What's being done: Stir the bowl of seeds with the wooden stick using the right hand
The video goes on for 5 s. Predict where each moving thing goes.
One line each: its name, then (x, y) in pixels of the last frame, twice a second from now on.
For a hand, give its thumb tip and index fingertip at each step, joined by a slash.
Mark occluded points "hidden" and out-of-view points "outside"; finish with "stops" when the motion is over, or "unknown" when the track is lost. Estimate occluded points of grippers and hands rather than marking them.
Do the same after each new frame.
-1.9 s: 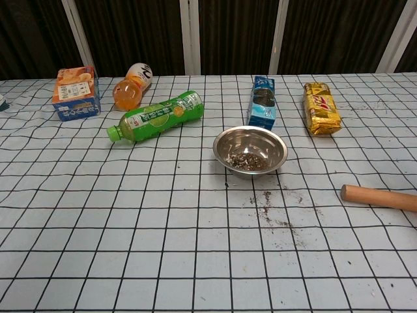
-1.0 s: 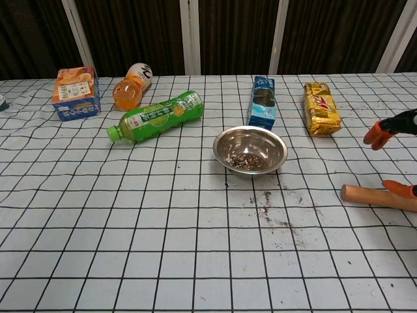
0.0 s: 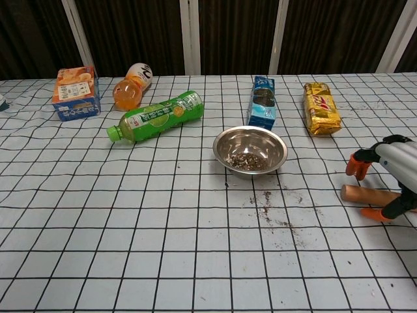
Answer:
wooden stick: (379, 198) (379, 198) (380, 198) (382, 202) (384, 199) (381, 177) (398, 109) hidden (397, 64) (369, 59) (311, 65)
right robot hand: (361, 211)/(348, 174) (360, 207)/(354, 180) (363, 206)/(361, 186) (367, 208)/(367, 191) (374, 206)/(373, 188) (364, 179)/(366, 161) (392, 112)/(398, 97) outside outside outside (304, 0)/(317, 0)

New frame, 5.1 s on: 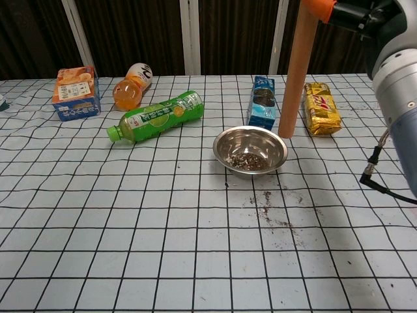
wooden stick: (298, 67) (273, 72) (262, 83) (258, 93) (261, 97) (262, 77) (263, 87) (260, 92) (281, 70) (353, 54) (407, 76)
right robot hand: (304, 0)/(317, 0) (274, 10)/(289, 0) (257, 38)/(275, 26) (254, 49)/(271, 36) (256, 58)/(275, 44) (258, 29)/(278, 15) (258, 46)/(277, 31) (254, 52)/(274, 37) (277, 23)/(296, 10) (356, 17)/(369, 12) (412, 101)/(415, 75)

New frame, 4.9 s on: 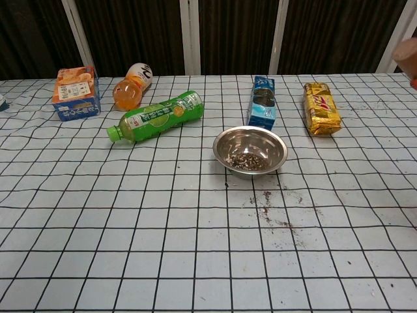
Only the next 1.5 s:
wooden stick: (407, 57) (409, 151) (390, 178) (378, 194)
right robot hand: (411, 83)/(416, 59) (414, 171)/(406, 140) (396, 137)/(398, 120) (385, 116)/(394, 108)

